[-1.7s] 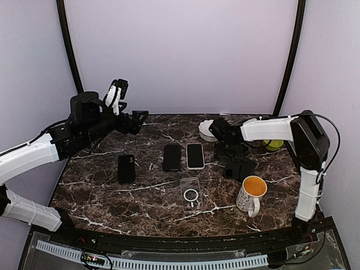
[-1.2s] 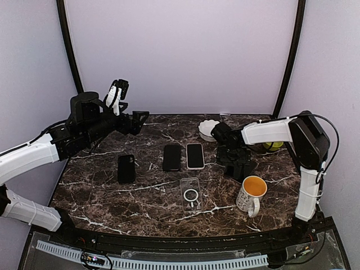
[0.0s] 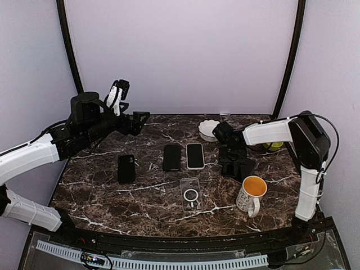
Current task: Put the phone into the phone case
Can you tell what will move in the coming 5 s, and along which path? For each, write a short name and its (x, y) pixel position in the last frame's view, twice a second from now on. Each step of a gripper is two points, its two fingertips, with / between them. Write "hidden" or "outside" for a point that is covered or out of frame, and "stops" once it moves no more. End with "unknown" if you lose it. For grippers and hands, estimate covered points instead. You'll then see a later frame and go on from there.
black phone: (230, 168) (224, 171) (218, 174) (218, 174) (219, 173) (219, 173) (211, 158) (196, 148) (181, 137) (173, 131) (162, 114)
robot's left gripper: (128, 105)/(149, 115) (128, 105)/(149, 115) (134, 114)/(154, 122) (138, 119)/(157, 127) (139, 119)/(158, 127) (139, 119)/(158, 128) (146, 122)/(162, 131) (159, 123)/(167, 130) (161, 123)/(164, 125) (161, 130)/(162, 131) (138, 109)/(139, 111)
robot's right gripper: (224, 161)/(239, 162) (220, 164)/(236, 163) (211, 159)/(220, 157) (207, 164)/(228, 158) (210, 176)/(228, 171) (212, 176)/(226, 171) (201, 158)/(216, 149) (179, 145)/(193, 129) (170, 143)/(184, 124) (167, 139)/(187, 116) (178, 129)/(188, 115)

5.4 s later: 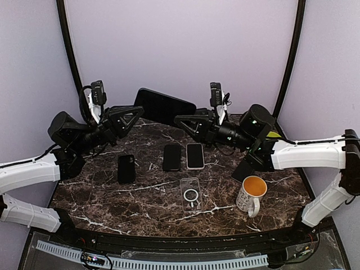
black phone: (165, 108) (172, 117) (176, 133) (179, 146) (169, 121) (156, 100) (157, 101) (173, 125) (186, 164) (190, 180) (189, 178)
robot's left gripper: (142, 107)/(142, 108) (138, 108)/(143, 122) (155, 135)/(158, 154) (167, 154)/(168, 156) (161, 133)/(163, 135) (153, 113)/(155, 114) (153, 113)/(155, 114) (148, 118)/(167, 136) (137, 131)/(156, 141) (143, 143)/(160, 154) (120, 123)/(141, 132)
robot's right gripper: (175, 120)/(176, 116) (178, 119)/(179, 116) (196, 145)/(196, 143) (190, 145)/(189, 143) (176, 121)/(194, 101) (146, 106)/(170, 98) (142, 100)/(159, 93) (160, 114)/(178, 109) (177, 175)/(194, 170) (181, 176)/(198, 174) (181, 177)/(198, 174)

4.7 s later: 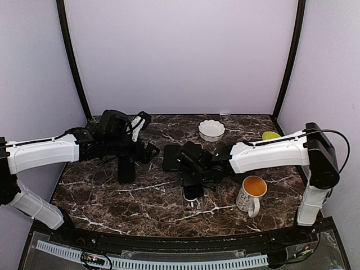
black phone: (191, 181) (189, 177) (187, 172) (187, 185) (190, 192) (189, 195) (189, 196) (191, 197) stops
robot's left gripper: (141, 140)/(158, 151) (110, 121)/(132, 128) (117, 129)/(139, 136) (125, 136)/(145, 141) (128, 136)/(148, 141) (129, 136)/(149, 141) (130, 136)/(149, 141) (130, 137)/(149, 141) (136, 140)/(152, 145) (157, 169)/(164, 172) (166, 182)/(172, 186)
robot's right gripper: (181, 177)/(199, 175) (179, 175)/(196, 172) (175, 165)/(193, 164) (174, 180)/(192, 177) (180, 186)/(198, 184) (179, 189)/(197, 188) (179, 193)/(197, 192) (178, 197)/(199, 194) (182, 196)/(203, 191) (198, 181)/(208, 181) (208, 185)/(209, 185)

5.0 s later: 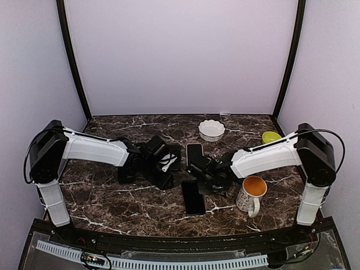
black phone: (193, 197) (192, 197) (193, 198) (193, 198) (193, 198) (193, 198) (193, 198) (193, 198) (193, 198) (192, 197) (187, 188)
clear phone case: (193, 198) (192, 198) (193, 198) (193, 198) (193, 198) (193, 198) (193, 198) (193, 198) (193, 198) (192, 198) (187, 188)
robot's left gripper: (167, 183)/(172, 187) (173, 184)/(177, 188) (177, 187)/(181, 190) (171, 180)/(176, 184) (147, 152)/(155, 155) (149, 152)/(157, 155) (149, 153)/(157, 155) (149, 152)/(157, 155) (149, 153)/(156, 155) (149, 152)/(156, 155) (155, 151)/(166, 155)
robot's right gripper: (208, 186)/(209, 185) (204, 186)/(204, 186) (203, 186)/(204, 186) (194, 185)/(202, 184) (178, 203)/(185, 201) (182, 206)/(188, 204) (184, 212)/(189, 210) (181, 194)/(206, 191) (182, 203)/(206, 200) (183, 202)/(202, 199) (175, 185)/(196, 179)

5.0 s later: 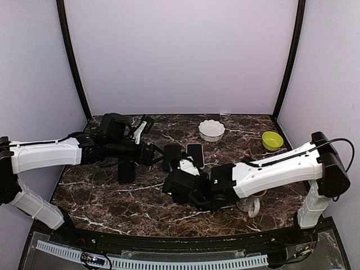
black phone: (187, 188) (176, 155) (172, 152) (172, 165) (174, 178) (176, 172) (177, 159) (177, 159) (174, 153) stops
clear phone case: (187, 188) (176, 155) (172, 152) (172, 165) (174, 178) (176, 172) (177, 159) (177, 159) (174, 153) stops
robot's left gripper: (155, 151)/(166, 155) (159, 138)/(165, 143) (167, 144)/(167, 145) (168, 156)/(168, 158) (170, 168)/(170, 170) (171, 164)/(169, 168) (172, 165)/(170, 172) (171, 165)/(171, 167) (169, 161)/(169, 163) (169, 162)/(169, 164) (169, 145)/(173, 160)
robot's right gripper: (175, 185)/(196, 179) (162, 165)/(186, 156) (162, 163)/(185, 153) (181, 163)/(204, 145) (182, 170)/(189, 157) (180, 161)/(181, 159) (185, 146)/(186, 144) (183, 156)/(188, 144) (181, 170)/(182, 168) (181, 162)/(184, 156) (183, 152)/(184, 151)

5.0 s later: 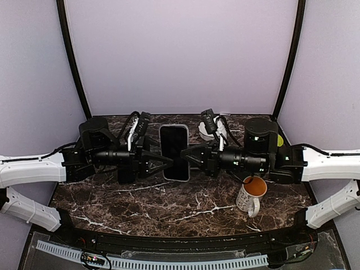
black phone: (174, 152) (170, 179) (168, 191) (168, 195) stops
clear phone case: (174, 152) (170, 179) (168, 191) (168, 195) stops
black phone case: (127, 169) (127, 169) (127, 169) (127, 169) (127, 169) (127, 169) (127, 169) (127, 169) (137, 155) (150, 132) (158, 134)
robot's left gripper: (170, 149)/(172, 161) (137, 136)/(155, 139) (131, 138)/(151, 141) (131, 139)/(150, 141) (127, 138)/(147, 140) (100, 149)/(119, 144) (106, 168)/(119, 166) (119, 168)/(121, 168) (128, 154)/(128, 154) (139, 125)/(139, 126) (146, 128)/(146, 129)
robot's right gripper: (182, 152)/(183, 151) (175, 177)/(177, 177) (171, 191)/(172, 191) (173, 193)/(179, 195) (175, 183)/(186, 184) (182, 169)/(200, 165) (188, 174)/(207, 169) (189, 174)/(208, 169) (186, 166)/(206, 161) (165, 139)/(182, 135) (163, 137)/(170, 135)

